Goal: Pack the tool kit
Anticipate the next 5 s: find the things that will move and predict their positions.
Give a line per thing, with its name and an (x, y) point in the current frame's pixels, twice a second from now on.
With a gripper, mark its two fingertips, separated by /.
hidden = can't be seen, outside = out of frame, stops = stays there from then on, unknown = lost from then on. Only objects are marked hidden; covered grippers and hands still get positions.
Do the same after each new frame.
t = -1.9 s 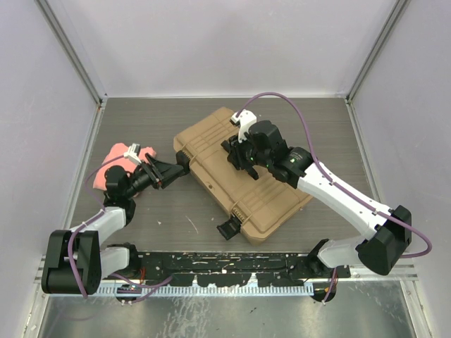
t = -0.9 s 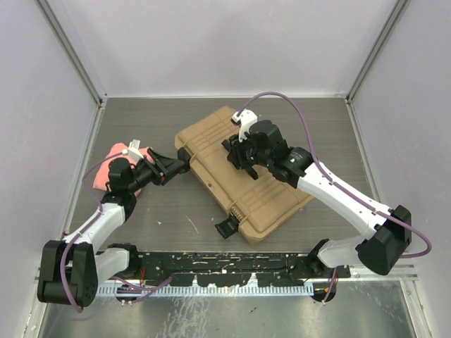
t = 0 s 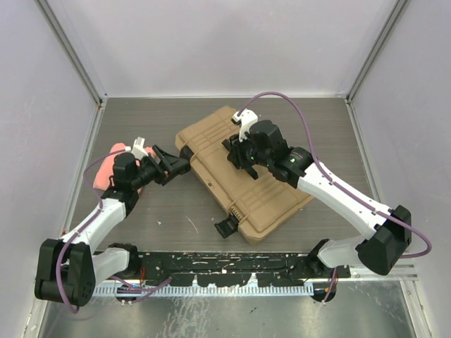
robot's left gripper: (181, 171)/(188, 161) (177, 177)/(187, 166) (171, 178)/(181, 168) (168, 183)/(178, 171) (172, 177)/(179, 168) (176, 178)/(182, 169) (178, 183)/(185, 174) (180, 187)/(190, 175) (177, 186)/(189, 175) (175, 193)/(186, 183) (177, 195)/(186, 185)
robot's right gripper: (227, 158)/(233, 155) (228, 158)/(233, 155) (228, 158)/(233, 155) (228, 158)/(233, 155) (227, 159)/(233, 155) (227, 159)/(232, 156) (224, 160)/(229, 157) (224, 160)/(229, 157) (225, 158)/(231, 155) (224, 156)/(230, 153) (218, 151)/(225, 149)

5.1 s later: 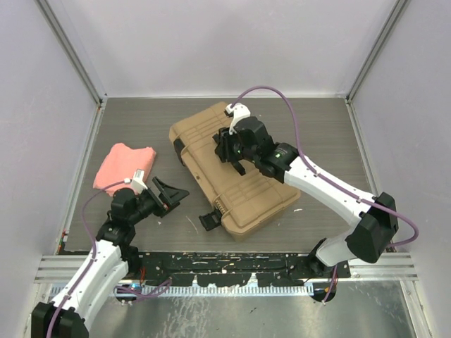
robot's left gripper: (179, 202)/(187, 192) (183, 212)/(188, 203) (190, 218)/(194, 209) (197, 222)/(203, 215) (209, 222)/(215, 218) (216, 218)/(223, 215) (220, 216)/(225, 213) (219, 216)/(224, 213) (214, 217)/(219, 216) (213, 217)/(218, 216) (217, 218)/(218, 219)
robot's right gripper: (217, 150)/(225, 148) (221, 156)/(234, 151) (221, 164)/(233, 158) (221, 163)/(231, 158) (224, 160)/(230, 157) (224, 160)/(230, 157) (224, 159)/(231, 156) (225, 157)/(231, 155) (225, 155)/(231, 153) stops

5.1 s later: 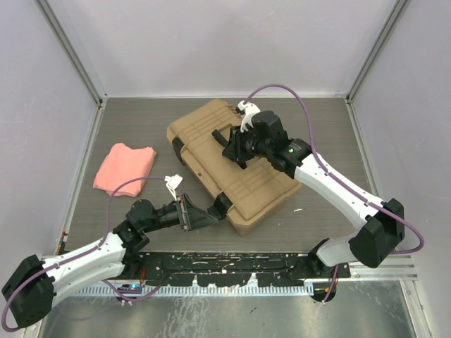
robot's left gripper: (217, 218)/(218, 219) (215, 213)/(218, 211) (216, 211)/(222, 207) (217, 211)/(224, 207) (217, 210)/(223, 206) (217, 210)/(223, 206) (216, 210)/(223, 204) (216, 209)/(222, 202) (214, 207)/(220, 199) (219, 208)/(227, 200) (221, 208)/(232, 201)

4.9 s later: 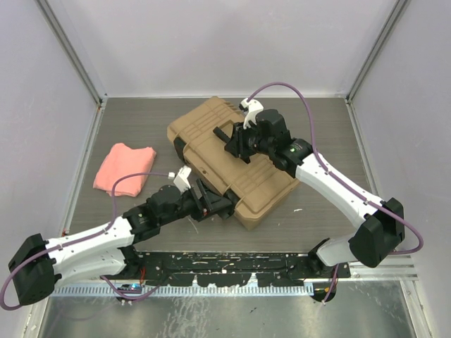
robot's left gripper: (221, 209)/(230, 201) (221, 209)/(232, 202) (221, 210)/(233, 203) (210, 211)/(223, 204) (206, 214)/(215, 209) (211, 215)/(220, 211) (224, 212)/(231, 208) (219, 213)/(228, 208) (212, 218)/(219, 214) (217, 216)/(223, 213) (221, 217)/(228, 214)

